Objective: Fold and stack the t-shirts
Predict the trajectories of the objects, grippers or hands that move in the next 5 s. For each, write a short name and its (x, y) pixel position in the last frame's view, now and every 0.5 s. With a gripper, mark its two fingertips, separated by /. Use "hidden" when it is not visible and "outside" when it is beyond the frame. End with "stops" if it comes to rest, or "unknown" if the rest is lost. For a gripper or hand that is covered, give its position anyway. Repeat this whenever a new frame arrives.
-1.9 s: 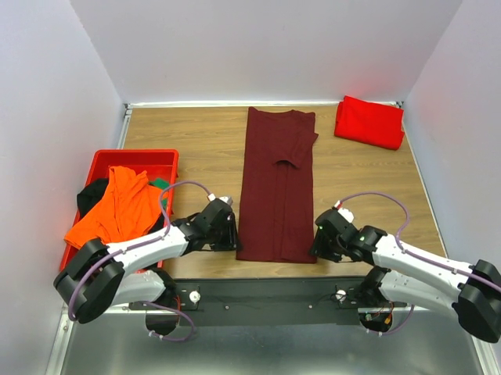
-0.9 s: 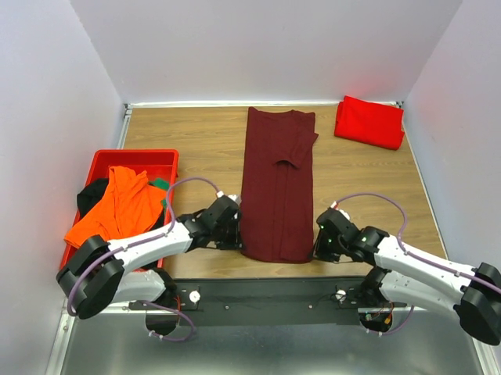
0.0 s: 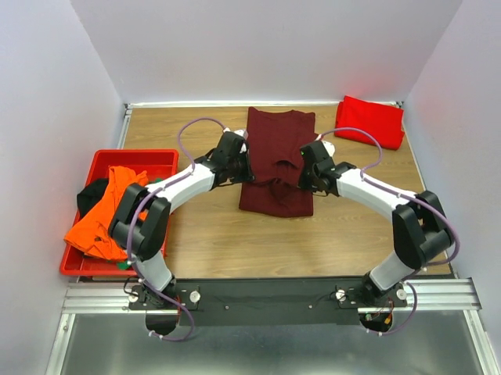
maroon t-shirt: (279, 162) (279, 159) (279, 158) (279, 156) (279, 156) (279, 156) (279, 156) (279, 157) (278, 159) (277, 161) (272, 173)
robot's left gripper: (254, 177)/(254, 177) (253, 159)/(253, 159) (253, 157)/(253, 157) (247, 156)/(254, 155) (251, 150)/(251, 150) (259, 154)/(259, 154) (253, 160)/(253, 160) (253, 160)/(253, 160) (253, 160)/(253, 160) (250, 166)/(250, 166) (243, 183)/(243, 183)
robot's right gripper: (302, 185)/(302, 185) (305, 169)/(305, 169) (308, 167)/(308, 167) (306, 159)/(314, 163) (297, 152)/(305, 154) (286, 159)/(290, 160) (287, 159)/(292, 160) (287, 157)/(294, 159) (287, 157)/(294, 158) (284, 160)/(292, 161) (277, 176)/(286, 176)

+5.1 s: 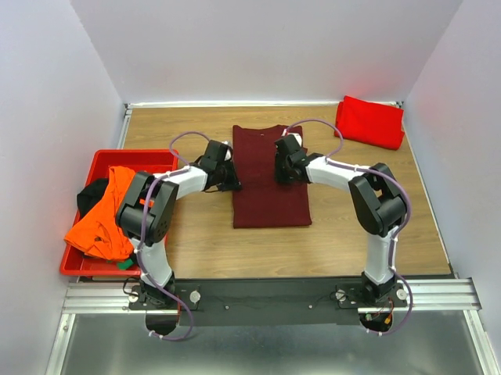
robot's left gripper: (241, 187)/(241, 187) (238, 181)/(238, 181) (226, 208)/(229, 207) (229, 222)/(233, 221) (234, 225)/(239, 225) (234, 227)/(239, 227) (237, 227)/(239, 226) (238, 226)/(238, 226) (240, 233)/(240, 233) (239, 224)/(239, 224) (236, 192)/(236, 192)
robot's right gripper: (276, 179)/(285, 179) (285, 172)/(301, 174) (300, 211)/(314, 214) (303, 224)/(316, 228) (306, 225)/(317, 229) (305, 223)/(315, 227) (305, 226)/(312, 228) (308, 226)/(308, 226) (310, 234)/(310, 234) (312, 220)/(312, 220) (312, 191)/(312, 191)

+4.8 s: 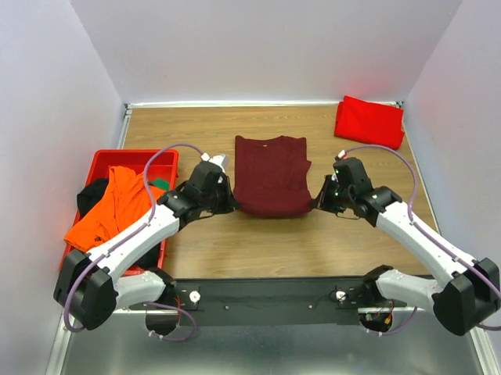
maroon t-shirt: (272, 177) (271, 168) (271, 154) stops
robot's left gripper: (239, 205)/(239, 205) (236, 174)/(236, 174) (236, 128)/(244, 126) (232, 118)/(235, 117) (247, 124)/(247, 124) (238, 133)/(238, 133) (238, 128)/(239, 128) (242, 111)/(243, 111) (278, 150)/(278, 150) (290, 170)/(290, 170) (290, 173)/(290, 173)
robot's right gripper: (313, 204)/(313, 204) (312, 175)/(312, 175) (302, 129)/(307, 131) (302, 127)/(315, 132) (287, 141)/(297, 143) (289, 148)/(299, 151) (287, 146)/(301, 149) (301, 140)/(319, 146) (299, 148)/(315, 154) (297, 150)/(311, 157) (292, 152)/(300, 155)

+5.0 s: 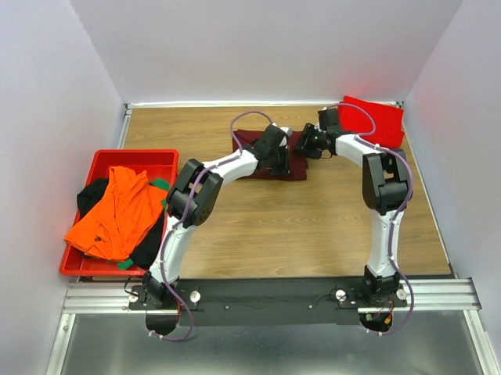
maroon t-shirt: (270, 155) (270, 153) (279, 149) (299, 137) (315, 126) (327, 119) (339, 112) (348, 106) (353, 105) (359, 112) (370, 123)
robot's left gripper: (290, 174)/(290, 174) (291, 157)/(291, 157) (254, 131)/(254, 131) (247, 143)/(247, 143) (244, 143)/(244, 143) (244, 144)/(244, 144) (245, 146)/(245, 146) stops
robot's right gripper: (292, 151)/(301, 156) (293, 153)/(293, 153) (308, 146)/(308, 146) (326, 130)/(326, 130) (342, 106)/(342, 106) (362, 92)/(362, 92) (366, 90)/(366, 90) (368, 83)/(368, 83) (372, 76)/(372, 76) (390, 101)/(390, 101) (385, 107)/(408, 116)

